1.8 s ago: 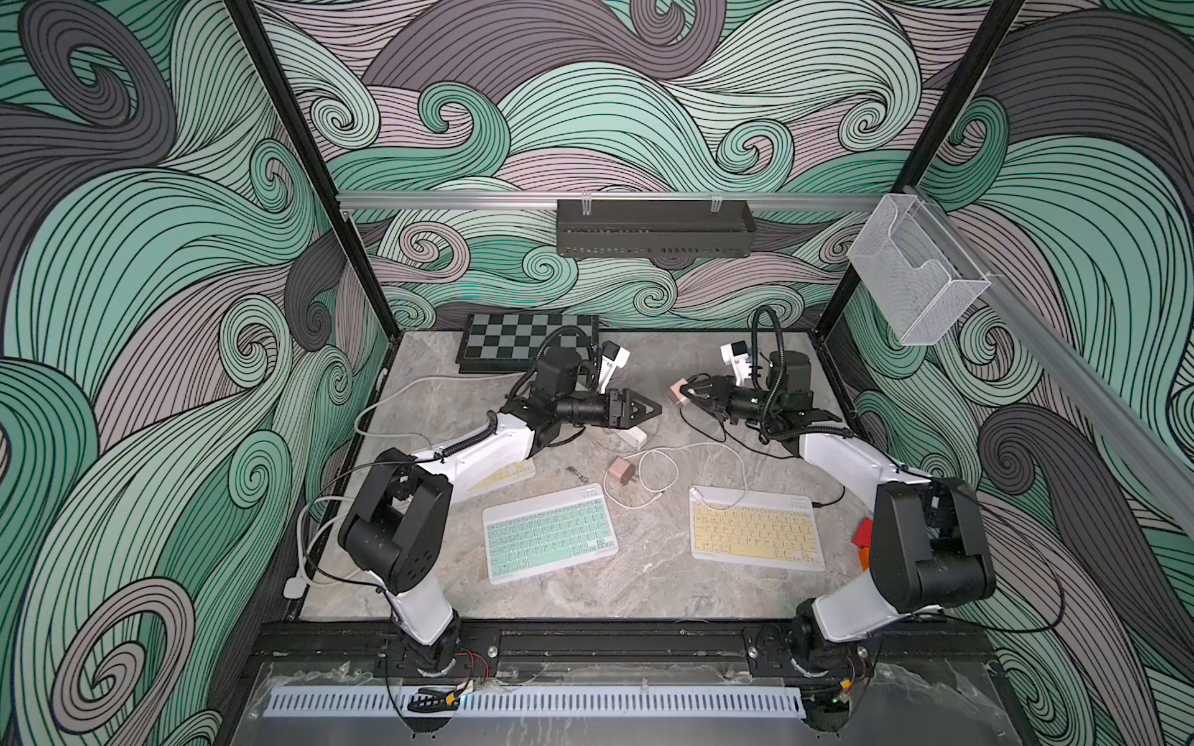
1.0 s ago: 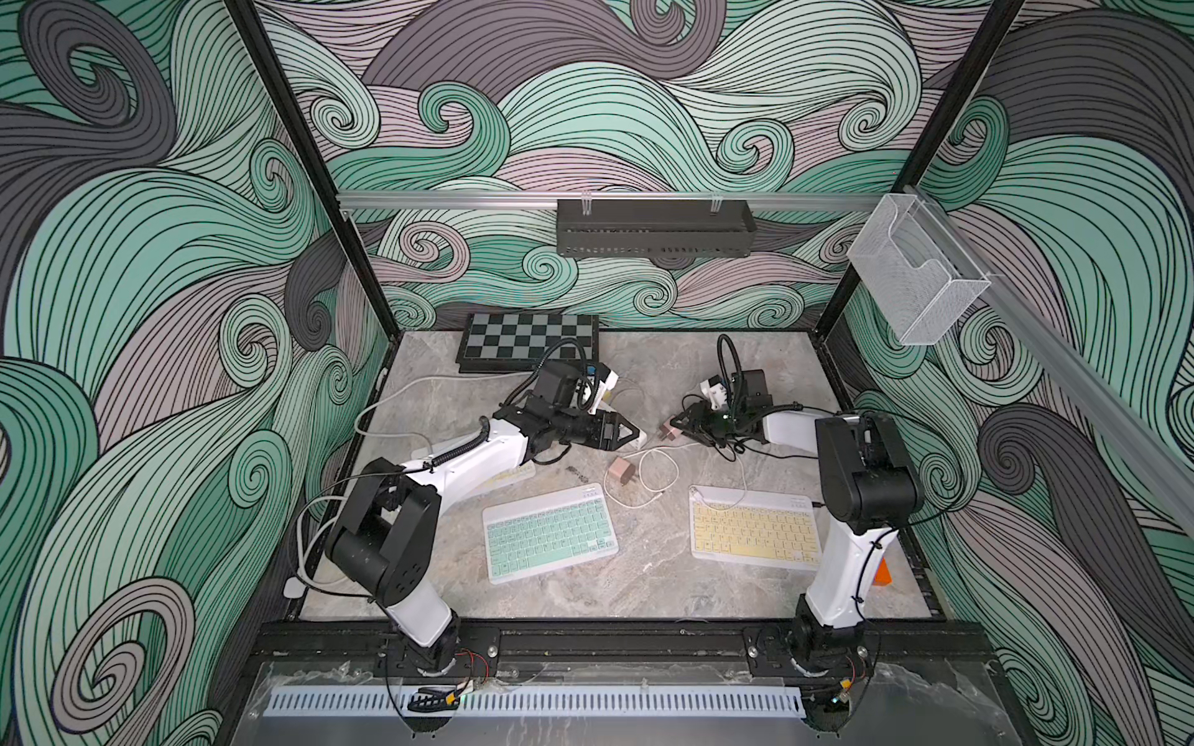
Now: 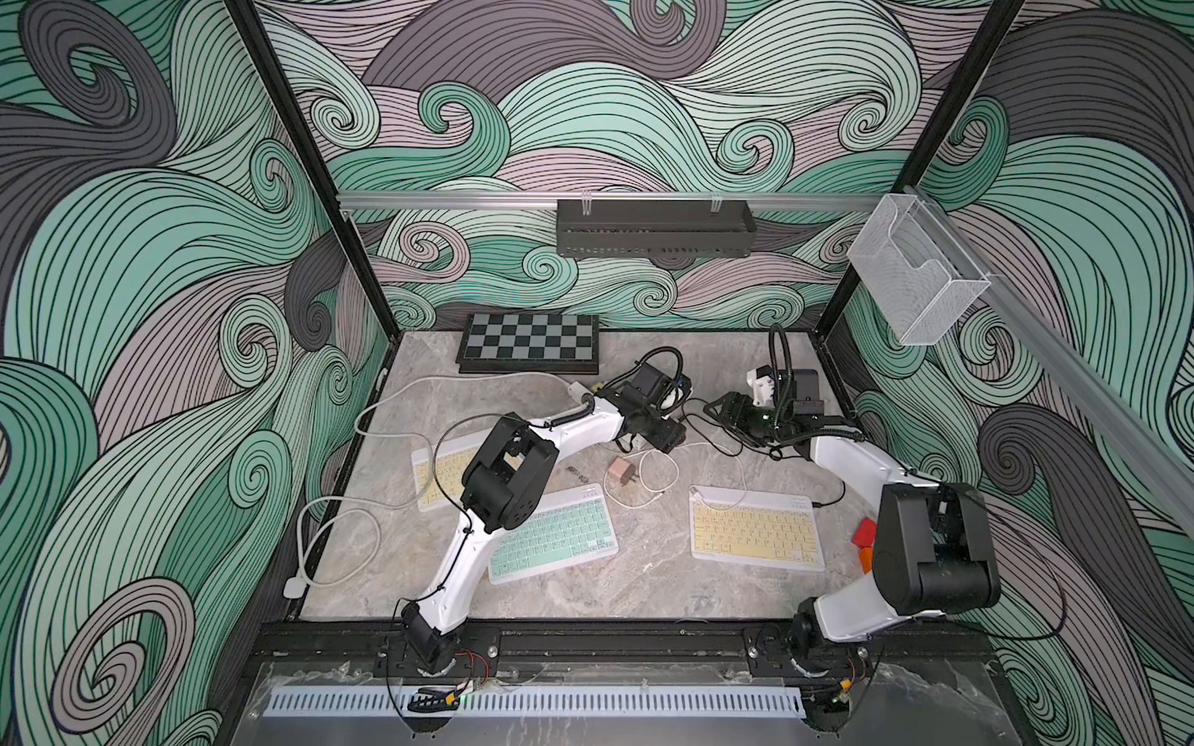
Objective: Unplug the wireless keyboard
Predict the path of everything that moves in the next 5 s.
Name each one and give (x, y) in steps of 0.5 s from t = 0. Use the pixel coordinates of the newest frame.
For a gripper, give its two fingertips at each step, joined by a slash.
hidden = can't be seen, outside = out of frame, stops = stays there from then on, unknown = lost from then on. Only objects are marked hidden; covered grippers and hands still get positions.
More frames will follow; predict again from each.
pink charger block: hidden hidden hidden hidden (681, 401) (676, 398) (675, 398) (673, 399) (672, 399) (664, 405) (654, 411)
robot's left gripper: (660, 421)/(682, 439) (664, 417)/(685, 436) (667, 425)/(682, 439) (671, 410)/(683, 423) (678, 399)/(688, 414) (668, 399)/(677, 411) (670, 398)/(677, 408) (670, 401)/(676, 410) (668, 401)/(673, 410) (663, 405)/(670, 415) (649, 413)/(656, 421)
robot's right gripper: (705, 409)/(724, 424) (706, 410)/(725, 426) (706, 409)/(724, 424) (706, 398)/(721, 412) (700, 374)/(707, 377) (685, 388)/(688, 386) (677, 387)/(678, 384) (674, 387)/(674, 386) (675, 385)/(675, 383) (675, 389)/(676, 387) (694, 368)/(695, 367)

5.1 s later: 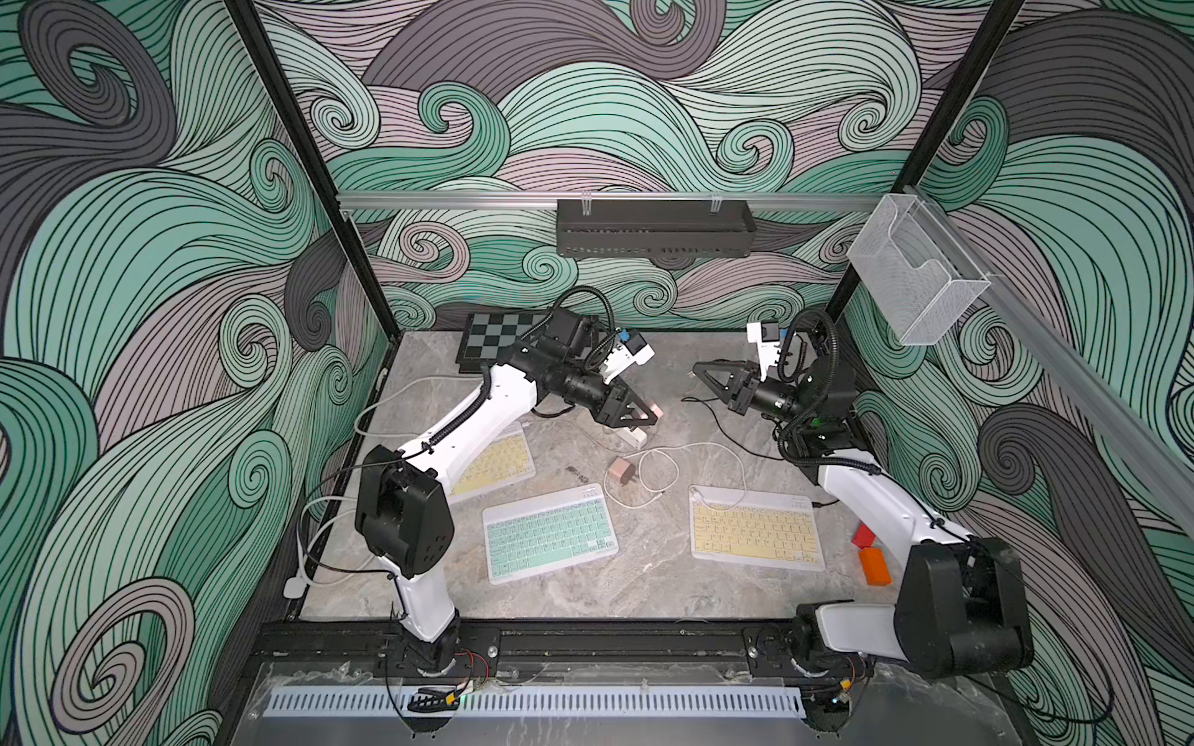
pink charger block: (653, 412) (641, 420) (639, 432) (648, 442) (657, 451) hidden hidden (657, 427) (657, 427) hidden hidden
black charging cable: (767, 453) (761, 453) (752, 451) (747, 450) (743, 449) stops
robot's left gripper: (648, 412)/(655, 420) (630, 423)/(641, 432) (631, 426)/(643, 435) (633, 428)/(645, 437) (649, 446)/(662, 457) (657, 421)/(670, 432) (656, 423)/(668, 434) (654, 418)/(670, 432) (667, 396)/(687, 411) (671, 455)/(690, 470) (669, 462)/(687, 477)
robot's right gripper: (694, 367)/(695, 366) (695, 388)/(697, 389) (695, 421)/(702, 425) (695, 421)/(706, 427) (705, 398)/(719, 405) (711, 406)/(726, 413) (714, 410)/(730, 418) (733, 425)/(752, 435) (814, 466)/(836, 486) (809, 486)/(831, 508) (774, 473)/(791, 490)

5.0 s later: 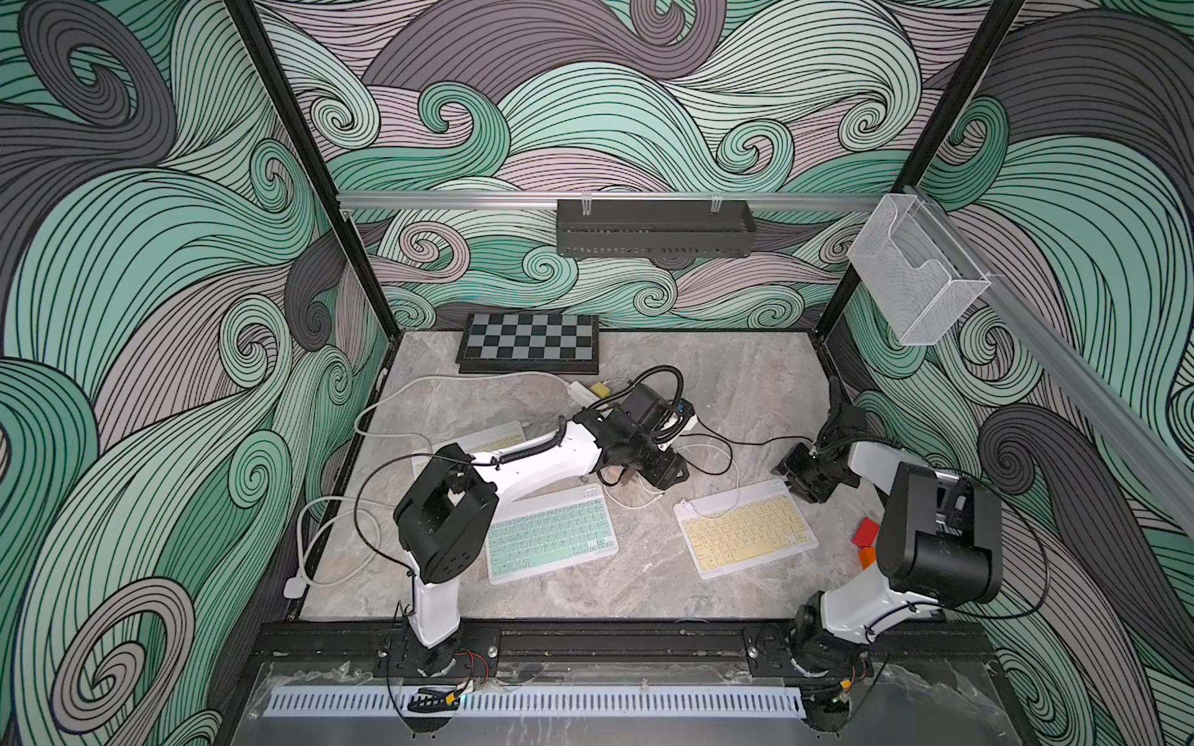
black charging cable: (737, 444) (737, 444) (737, 444) (737, 444) (737, 444) (737, 442) (737, 439) (736, 432) (733, 421) stops
robot's left gripper: (669, 462)/(687, 477) (671, 464)/(689, 480) (670, 467)/(688, 483) (671, 466)/(689, 482) (671, 466)/(689, 482) (673, 464)/(690, 479) (671, 465)/(689, 481) (705, 453)/(723, 471) (738, 439)/(754, 460) (726, 443)/(737, 460) (735, 450)/(738, 460)
robot's right gripper: (773, 472)/(790, 489) (789, 461)/(805, 475) (798, 451)/(815, 464) (804, 460)/(818, 472) (804, 464)/(811, 469) (796, 462)/(808, 471) (796, 460)/(799, 462) (795, 425)/(797, 426) (776, 410)/(777, 412) (766, 404)/(768, 405) (763, 402)/(764, 403)

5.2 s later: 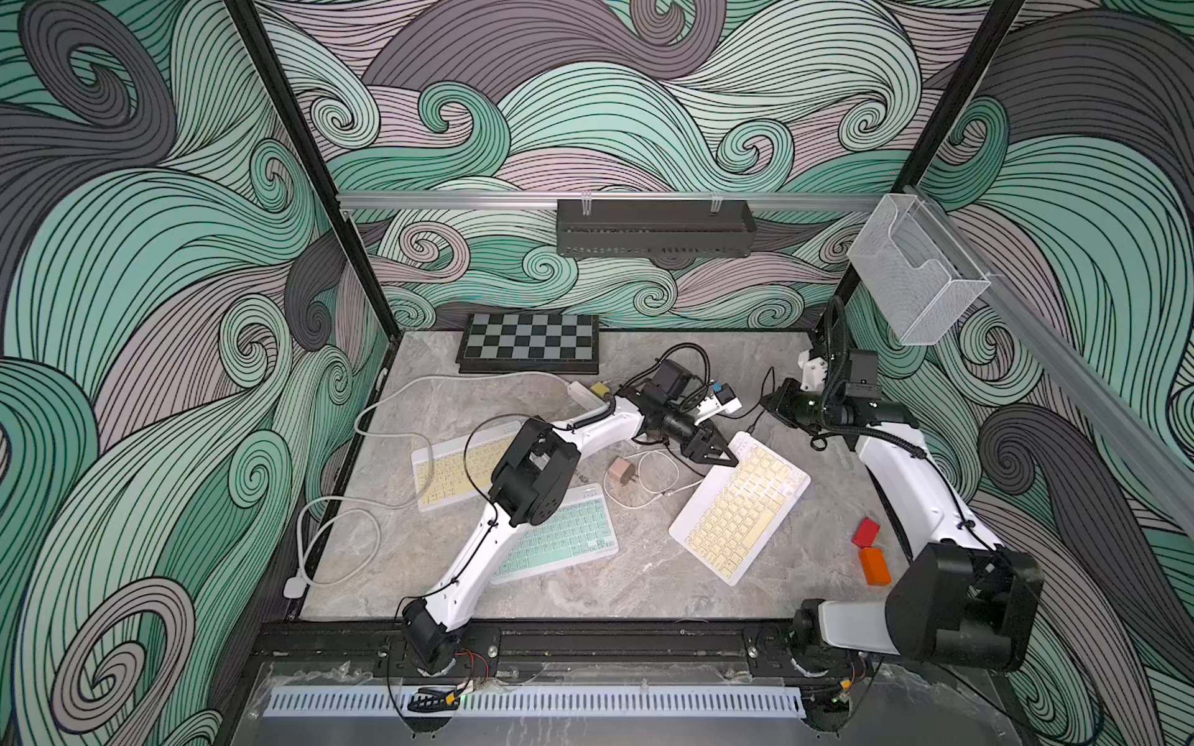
yellow wireless keyboard: (739, 507) (737, 507) (724, 476) (716, 474) (714, 466) (713, 467) (711, 467) (709, 468) (700, 479) stops
robot's left gripper: (734, 455)/(737, 464) (733, 465)/(733, 465) (718, 439)/(719, 440) (711, 435)/(711, 436) (708, 427)/(708, 428) (705, 430)/(705, 430) (706, 430)/(706, 431) (701, 432)/(701, 433) (690, 452)/(690, 453) stops
robot's right gripper: (761, 401)/(763, 402) (759, 398)/(761, 399) (738, 389)/(750, 396) (726, 389)/(731, 389) (725, 393)/(730, 392) (716, 393)/(717, 393) (713, 391)/(714, 391) (712, 388)/(713, 388) (734, 360)/(734, 360) (736, 411)/(738, 413) (738, 427)/(754, 437)

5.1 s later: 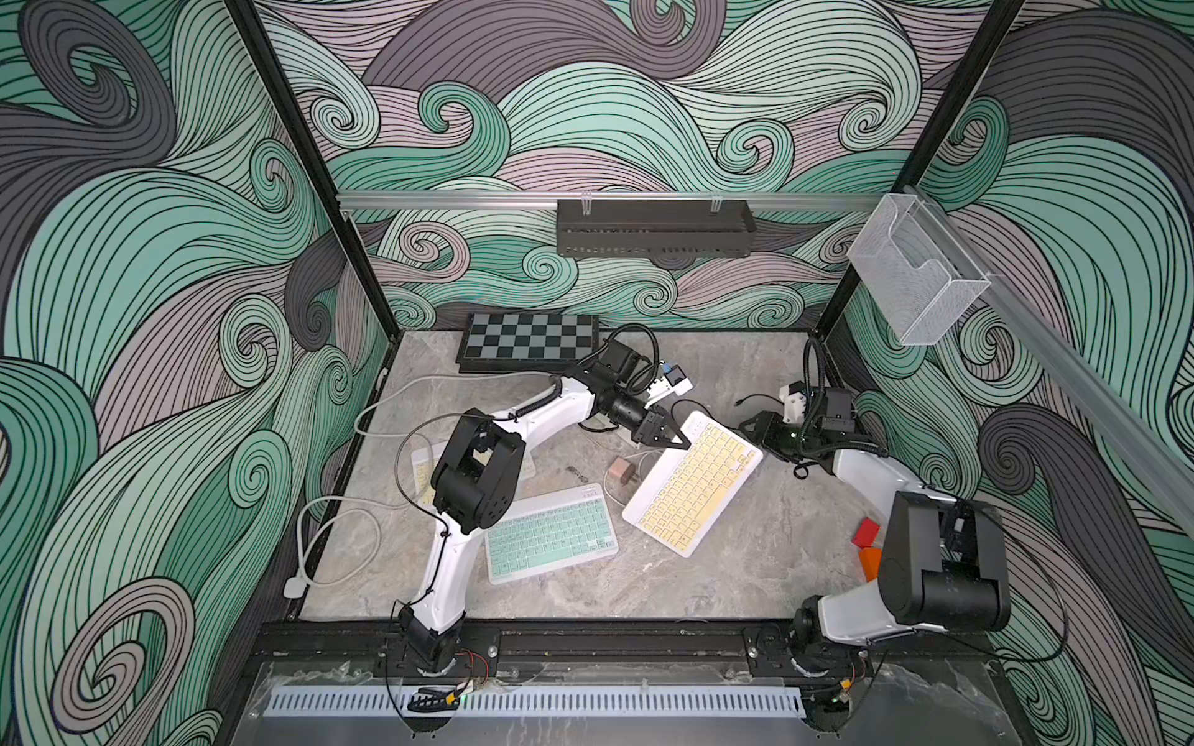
yellow wireless keyboard: (692, 483) (688, 481) (681, 468) (698, 489) (737, 515) (742, 524) stops
robot's left gripper: (688, 444)/(688, 445) (683, 442)/(684, 443) (675, 429)/(676, 430) (702, 456)/(702, 457) (739, 476)/(740, 477) (742, 481)/(745, 482) (735, 478)/(742, 482) (737, 471)/(746, 478) (712, 419)/(724, 430) (580, 394)/(600, 394) (548, 403)/(569, 397)
robot's right gripper: (739, 427)/(756, 437) (739, 407)/(755, 417) (709, 404)/(715, 402) (769, 383)/(791, 393) (788, 402)/(812, 421) (782, 425)/(807, 446) (780, 425)/(805, 446) (779, 425)/(804, 447) (774, 422)/(797, 442) (741, 422)/(761, 437) (706, 432)/(727, 440)

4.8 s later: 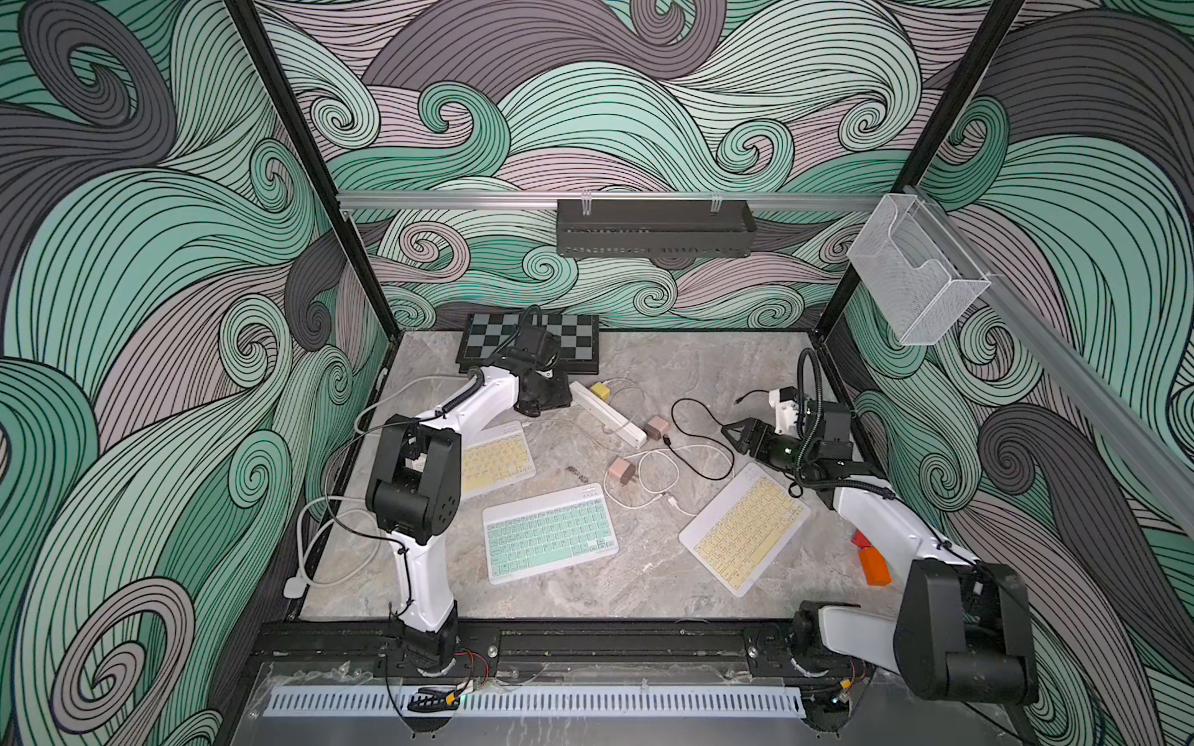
white power strip: (608, 414) (608, 414) (608, 414) (608, 414) (607, 414) (606, 414) (605, 414) (621, 409) (641, 406) (653, 409) (661, 415)
yellow charger plug: (601, 390) (601, 390) (601, 390) (601, 390) (601, 390) (601, 387) (601, 380) (620, 369) (644, 364) (656, 368) (666, 374)
robot's left gripper: (552, 402)/(572, 398) (553, 394)/(574, 385) (566, 395)/(588, 382) (568, 399)/(589, 384) (571, 396)/(585, 384) (573, 396)/(580, 389) (572, 400)/(578, 392) (594, 347)/(600, 340) (628, 352)/(634, 347) (635, 351)/(642, 346) (650, 359)/(657, 354)
robot's right gripper: (722, 429)/(743, 440) (692, 437)/(713, 442) (693, 434)/(714, 438) (693, 433)/(715, 437) (693, 433)/(715, 437) (693, 433)/(715, 437) (691, 431)/(712, 435) (684, 419)/(703, 421) (671, 408)/(689, 401) (663, 391)/(680, 381) (662, 384)/(678, 376)

